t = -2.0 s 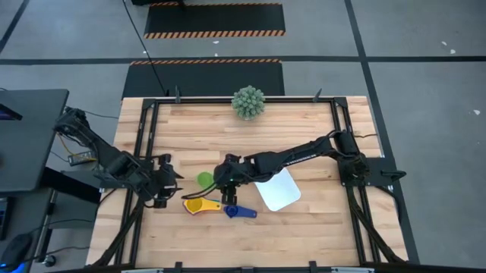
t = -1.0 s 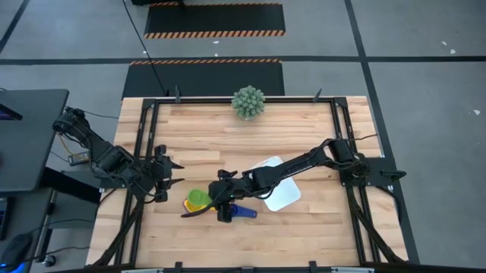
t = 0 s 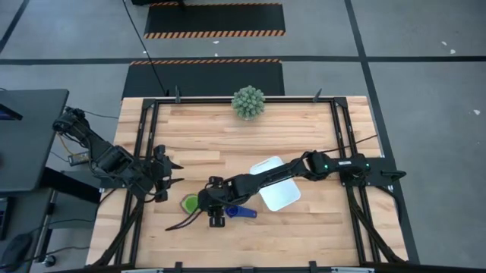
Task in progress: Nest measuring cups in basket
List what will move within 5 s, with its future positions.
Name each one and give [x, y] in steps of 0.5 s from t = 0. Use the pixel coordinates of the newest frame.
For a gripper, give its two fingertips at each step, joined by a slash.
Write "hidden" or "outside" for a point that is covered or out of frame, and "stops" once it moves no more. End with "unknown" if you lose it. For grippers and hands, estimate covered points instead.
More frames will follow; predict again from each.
green measuring cup: [197, 202] [194, 201] [190, 200] [192, 199] [198, 197] [204, 194] [205, 192] [206, 192] [207, 194] [210, 197] [214, 202]
yellow and red nested measuring cups: [197, 205] [193, 205] [192, 206] [192, 206] [192, 206] [192, 206] [192, 206] [195, 206] [203, 206] [210, 207] [215, 208]
robot's left gripper: [184, 169]/[185, 179] [184, 169]/[184, 179] [183, 169]/[183, 179] [182, 163]/[182, 174] [176, 183]/[177, 193] [170, 201]/[169, 210] [173, 198]/[173, 207] [177, 197]/[178, 206] [188, 195]/[189, 205] [200, 195]/[200, 204] [206, 196]/[206, 205]
robot's right gripper: [207, 211]/[207, 202] [205, 208]/[204, 199] [200, 207]/[199, 198] [197, 208]/[195, 198] [208, 205]/[206, 195] [214, 197]/[213, 187] [214, 196]/[213, 186] [212, 197]/[211, 187] [216, 199]/[214, 189] [221, 202]/[219, 192] [225, 213]/[224, 203]

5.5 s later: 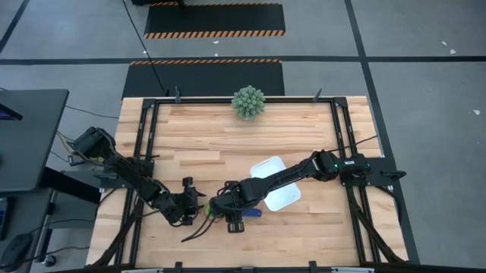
robot's left gripper: [206, 196]/[206, 206] [203, 195]/[203, 204] [200, 196]/[199, 206] [199, 198]/[198, 208] [198, 197]/[197, 207] [197, 194]/[196, 204] stops
robot's right gripper: [228, 216]/[228, 206] [227, 214]/[226, 204] [226, 216]/[225, 206] [224, 218]/[223, 208] [226, 217]/[224, 206] [228, 212]/[227, 200] [247, 216]/[246, 205] [247, 217]/[248, 204] [251, 215]/[252, 200] [246, 220]/[248, 206] [246, 219]/[248, 205]

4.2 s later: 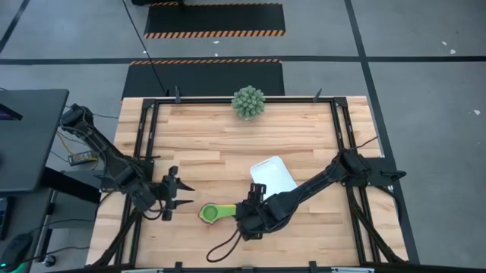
blue measuring cup: hidden hidden [246, 211] [247, 211] [249, 209] [251, 209] [246, 208] [227, 208] [216, 205] [208, 206] [214, 208]
robot's left gripper: [195, 191]/[194, 201] [196, 193]/[194, 203] [195, 193]/[194, 203] [195, 195]/[193, 206] [194, 196]/[192, 206] [194, 195]/[192, 206] [194, 195]/[192, 206] [194, 195]/[192, 206] [189, 208]/[187, 218] [192, 214]/[190, 224] [191, 214]/[189, 224]
robot's right gripper: [246, 216]/[248, 201] [244, 219]/[247, 205] [247, 219]/[250, 205] [249, 215]/[251, 206] [254, 215]/[256, 206] [259, 213]/[260, 205] [253, 214]/[255, 205] [235, 214]/[235, 204] [223, 210]/[223, 200] [215, 211]/[213, 201] [220, 217]/[219, 207]

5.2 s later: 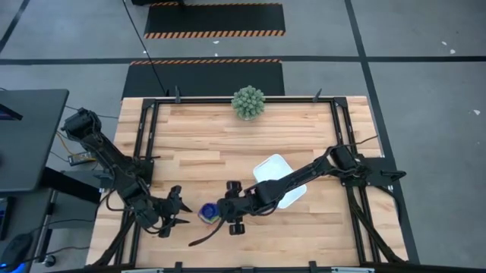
green measuring cup: [216, 212] [215, 212] [213, 213] [211, 213] [213, 213] [220, 211] [228, 209] [233, 207] stops
blue measuring cup: [216, 209] [216, 212] [215, 211] [214, 211] [216, 210] [221, 209] [228, 207] [232, 206] stops
yellow and red nested measuring cups: [215, 212] [215, 212] [213, 213] [210, 214] [212, 213] [220, 212] [228, 210] [233, 207] stops
robot's left gripper: [192, 213]/[190, 223] [192, 212]/[191, 222] [192, 211]/[190, 221] [192, 211]/[190, 221] [188, 213]/[187, 222] [202, 209]/[202, 219] [216, 202]/[216, 212] [219, 202]/[219, 211] [220, 203]/[220, 213] [221, 205]/[220, 214] [217, 205]/[217, 215]
robot's right gripper: [223, 215]/[223, 206] [223, 217]/[222, 207] [224, 216]/[224, 207] [224, 216]/[223, 207] [222, 215]/[221, 206] [226, 215]/[225, 206] [239, 212]/[239, 203] [243, 210]/[243, 201] [244, 215]/[246, 206] [244, 216]/[246, 206] [246, 214]/[248, 202]

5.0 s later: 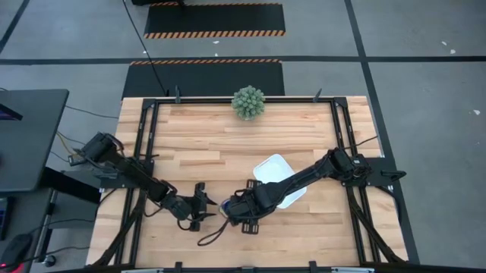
robot's right gripper: [246, 214]/[248, 202] [244, 219]/[245, 202] [247, 217]/[248, 199] [249, 214]/[249, 204] [252, 217]/[251, 207] [248, 216]/[248, 205] [244, 217]/[245, 205] [243, 216]/[243, 206] [242, 214]/[242, 206] [242, 211]/[243, 201] [237, 215]/[238, 198]

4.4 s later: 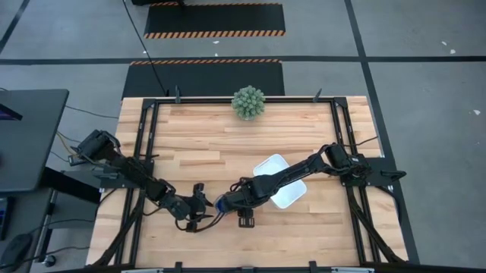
green measuring cup: [230, 202] [230, 202] [230, 202] [230, 202] [229, 201] [228, 201] [228, 200] [226, 203] [226, 204] [235, 203] [245, 201]
blue measuring cup: [230, 202] [230, 202] [231, 202] [231, 202] [230, 201] [229, 201] [228, 200] [226, 202] [225, 203] [235, 203] [246, 202]
yellow and red nested measuring cups: [229, 202] [229, 202] [229, 202] [229, 202] [229, 202] [228, 202] [228, 202] [226, 204] [226, 205] [235, 203] [244, 201]
robot's left gripper: [214, 207]/[213, 216] [214, 206]/[213, 215] [216, 204]/[215, 213] [216, 204]/[215, 213] [215, 203]/[214, 213] [211, 200]/[210, 210] [211, 201]/[210, 210] [215, 198]/[214, 212] [219, 200]/[218, 217] [227, 197]/[224, 213] [236, 191]/[232, 207]
robot's right gripper: [241, 211]/[242, 202] [238, 215]/[239, 199] [238, 212]/[240, 198] [240, 209]/[240, 199] [240, 208]/[240, 199] [240, 207]/[240, 198] [240, 207]/[240, 198] [238, 211]/[239, 202] [236, 211]/[237, 202] [243, 211]/[245, 202] [252, 207]/[254, 198]

